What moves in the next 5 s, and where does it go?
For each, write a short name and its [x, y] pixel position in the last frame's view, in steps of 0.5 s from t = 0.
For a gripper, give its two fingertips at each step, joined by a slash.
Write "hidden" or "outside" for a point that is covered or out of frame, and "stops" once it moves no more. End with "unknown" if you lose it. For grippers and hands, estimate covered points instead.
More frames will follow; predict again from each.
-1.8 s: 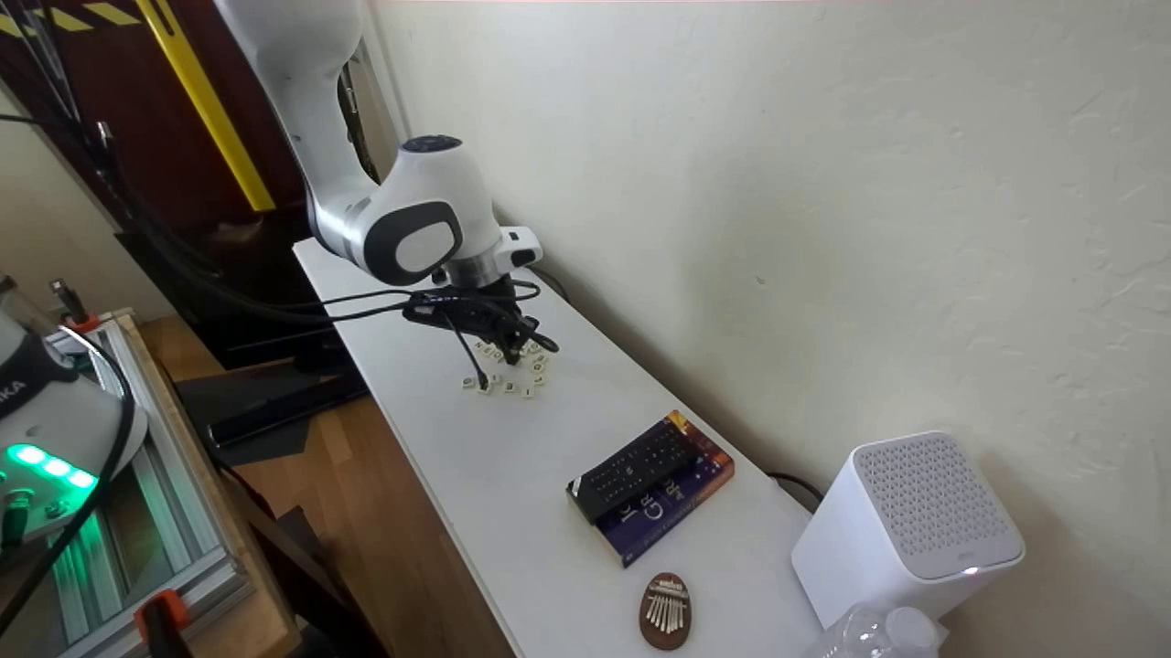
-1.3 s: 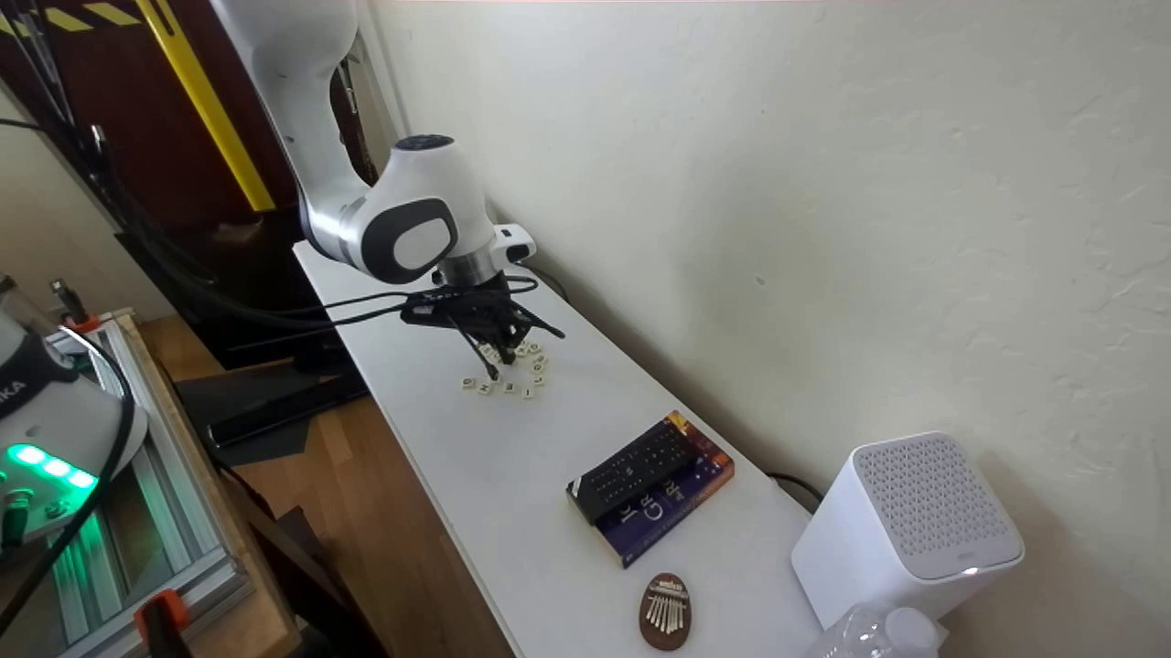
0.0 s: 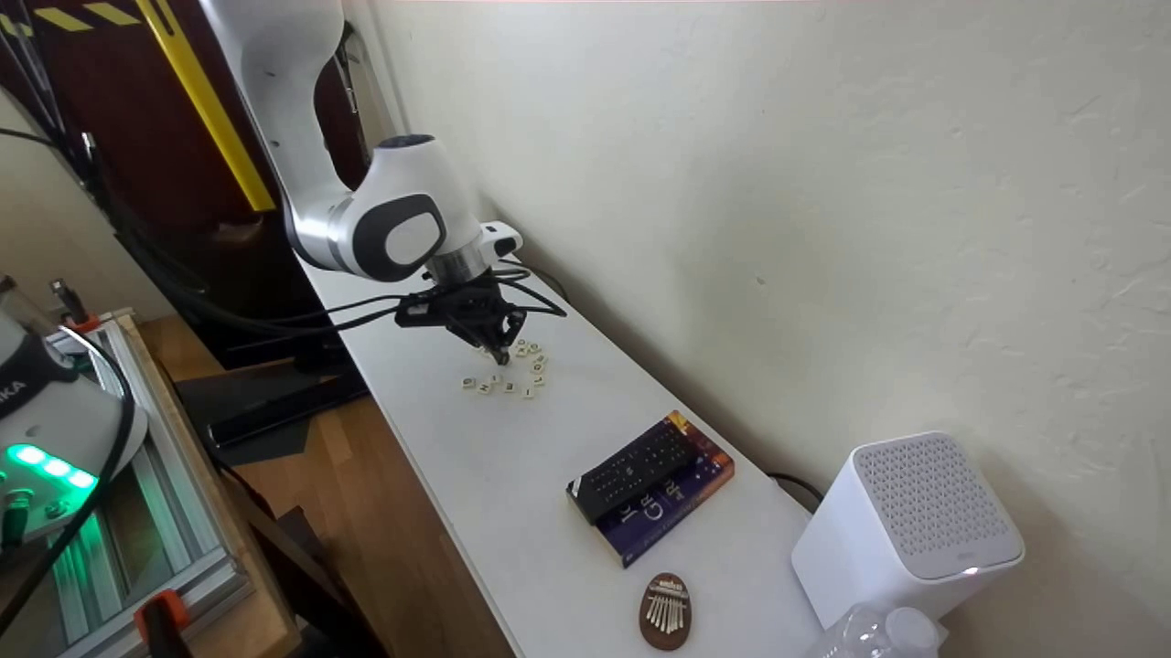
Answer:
cream letter tile: [494, 380] [494, 380] [494, 380] [494, 380] [494, 380] [494, 380] [498, 382] [509, 384] stops
gripper: [504, 362]/[504, 362] [501, 362]/[500, 362] [503, 361]/[502, 361] [498, 361]/[497, 361] [493, 369]/[492, 369] [488, 374]/[488, 374] [493, 381]/[492, 381] [507, 384]/[506, 384] [515, 390]/[514, 390] [520, 373]/[520, 373] [514, 353]/[514, 353]

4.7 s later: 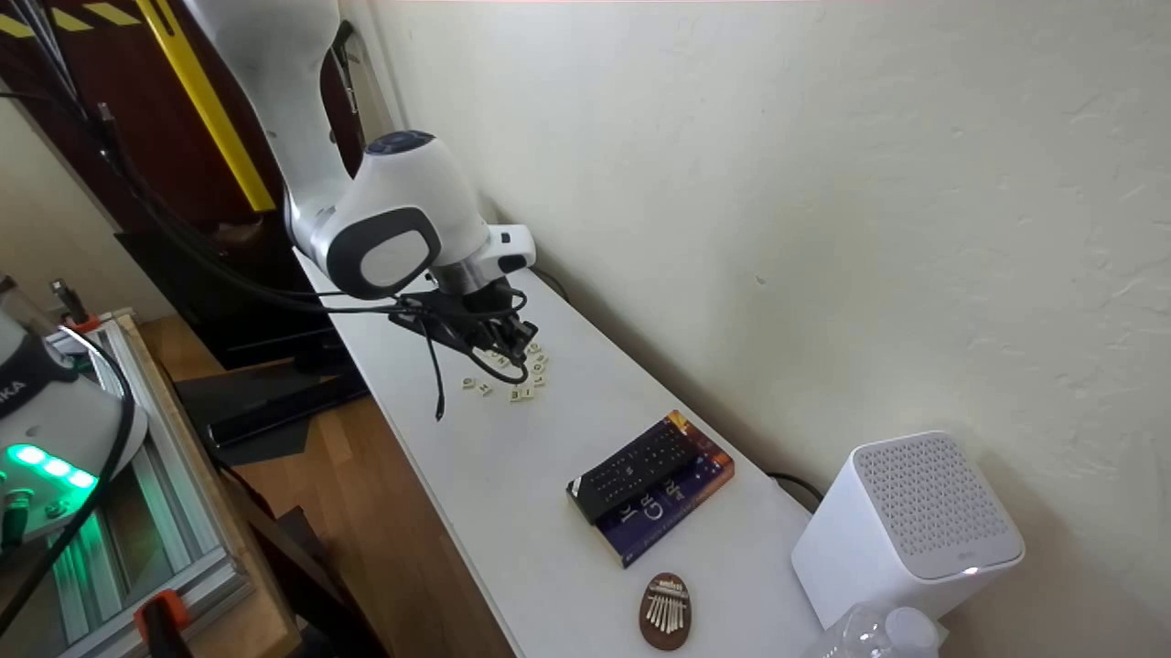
gripper: [520, 363]/[519, 363] [515, 348]/[514, 348] [522, 350]/[522, 350] [524, 348]/[524, 348] [526, 338]/[526, 338] [524, 336]/[524, 336] [515, 339]/[515, 339] [505, 337]/[505, 337] [502, 343]/[485, 333] [500, 346]/[465, 324] [493, 347]/[458, 323]

